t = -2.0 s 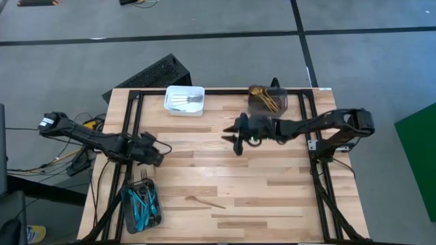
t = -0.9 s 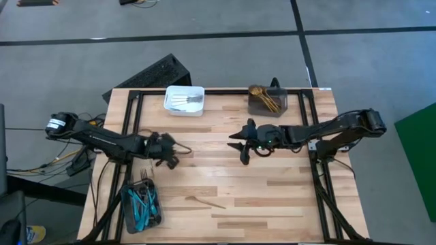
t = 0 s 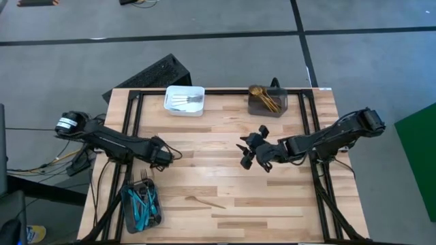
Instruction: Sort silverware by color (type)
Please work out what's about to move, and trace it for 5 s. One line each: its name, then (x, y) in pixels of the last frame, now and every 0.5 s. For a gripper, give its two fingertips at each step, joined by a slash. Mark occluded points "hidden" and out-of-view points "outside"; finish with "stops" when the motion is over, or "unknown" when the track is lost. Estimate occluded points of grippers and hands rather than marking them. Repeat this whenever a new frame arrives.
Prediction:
gold spoon: (151, 162) (149, 162) (147, 162) (147, 162) (147, 162) (145, 161) (144, 161) (144, 161) (155, 161) (171, 162) hidden
robot's left gripper: (151, 153)/(153, 155) (148, 156)/(149, 157) (171, 160)/(171, 160) (151, 154)/(154, 155) (144, 158)/(148, 160) (143, 159)/(146, 163) (159, 159)/(160, 161) (155, 158)/(155, 158) (137, 163)/(137, 163) (149, 160)/(149, 160) (179, 151)/(179, 151)
robot's right gripper: (236, 145)/(240, 138) (238, 146)/(242, 140) (238, 145)/(242, 138) (246, 136)/(251, 130) (251, 122)/(256, 117) (253, 124)/(258, 119) (255, 125)/(260, 120) (254, 126)/(259, 120) (256, 128)/(262, 122) (256, 128)/(261, 123) (253, 130)/(258, 125)

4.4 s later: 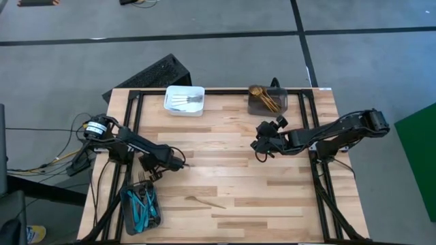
gold spoon: (171, 162) hidden hidden hidden hidden hidden (240, 127) (243, 131) (246, 135) stops
robot's left gripper: (145, 164)/(145, 164) (179, 154)/(179, 154) (160, 149)/(160, 151) (158, 150)/(157, 151) (179, 144)/(179, 144) (215, 112)/(215, 112) (239, 134)/(239, 134) (247, 141)/(247, 141) stops
robot's right gripper: (256, 128)/(261, 123) (253, 128)/(258, 123) (251, 133)/(256, 128) (251, 133)/(256, 128) (251, 134)/(256, 129) (257, 136)/(262, 131) (247, 134)/(253, 128) (254, 140)/(259, 132) (248, 143)/(251, 135) (248, 147)/(251, 141) (245, 142)/(248, 135)

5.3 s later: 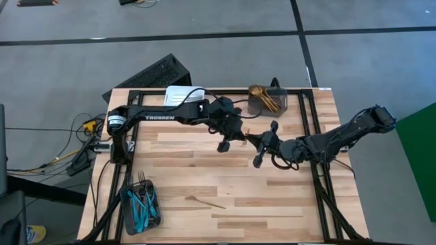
gold spoon: (247, 137) (258, 116) (264, 102) stops
gold fork: (205, 202) (205, 202) (205, 202) (205, 202) (206, 202) (206, 201) (208, 196) (209, 193) (209, 192) (211, 188) (211, 186)
robot's left gripper: (244, 140)/(244, 140) (217, 145)/(217, 149) (197, 148)/(197, 152) (196, 157)/(196, 160) (196, 170)/(195, 174) (193, 198)/(191, 202) (196, 191)/(195, 194) (197, 189)/(195, 193) (196, 186)/(195, 190) (200, 183)/(199, 187) (196, 179)/(195, 183)
robot's right gripper: (246, 136)/(246, 135) (257, 119)/(257, 118) (266, 97)/(267, 97) (273, 97)/(276, 95) (258, 115)/(264, 111) (252, 135)/(257, 130) stops

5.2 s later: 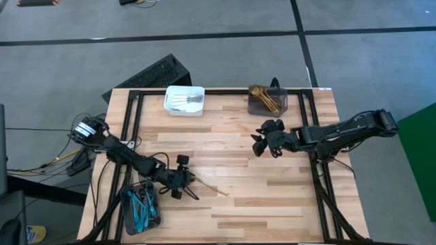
gold fork: (211, 186) (210, 182) (221, 162) (226, 154) (236, 139) (262, 102) (264, 99) stops
robot's left gripper: (195, 174)/(194, 178) (196, 171)/(196, 171) (204, 158)/(204, 158) (210, 152)/(210, 152) (210, 144)/(210, 145) (207, 143)/(208, 145) (207, 143)/(207, 145) (211, 145)/(212, 147) (190, 130)/(191, 132) (174, 136)/(174, 138) (171, 138)/(171, 140)
robot's right gripper: (251, 136)/(256, 130) (242, 140)/(246, 134) (220, 161)/(222, 154) (217, 163)/(218, 158) (232, 137)/(232, 136) (255, 101)/(255, 100) (261, 99)/(264, 95) (235, 118)/(236, 113) (237, 137)/(237, 136) (256, 132)/(256, 132) (249, 135)/(249, 135)

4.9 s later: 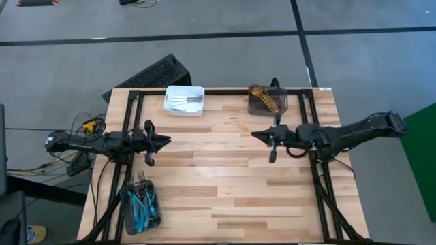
robot's right gripper: (252, 134)/(252, 134) (241, 139)/(241, 139) (255, 130)/(255, 130) (263, 130)/(264, 130) (265, 135)/(265, 135) (269, 139)/(268, 139) (268, 143)/(268, 142) (267, 143)/(267, 142) (268, 140)/(268, 139) (274, 137)/(274, 137) (275, 131)/(275, 130)

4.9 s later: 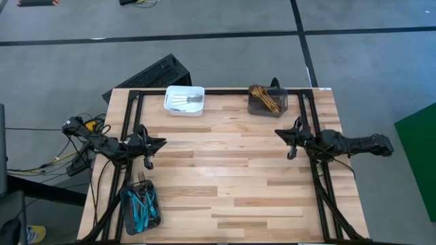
robot's left gripper: (166, 140)/(167, 142) (167, 141)/(168, 143) (170, 141)/(170, 143) (164, 141)/(164, 143) (164, 145)/(164, 147) (164, 145)/(164, 147) (163, 143)/(164, 145) (159, 174)/(159, 176) stops
robot's right gripper: (274, 133)/(275, 132) (273, 138)/(273, 137) (273, 141)/(273, 140) (273, 141)/(273, 141) (272, 145)/(272, 144) stops

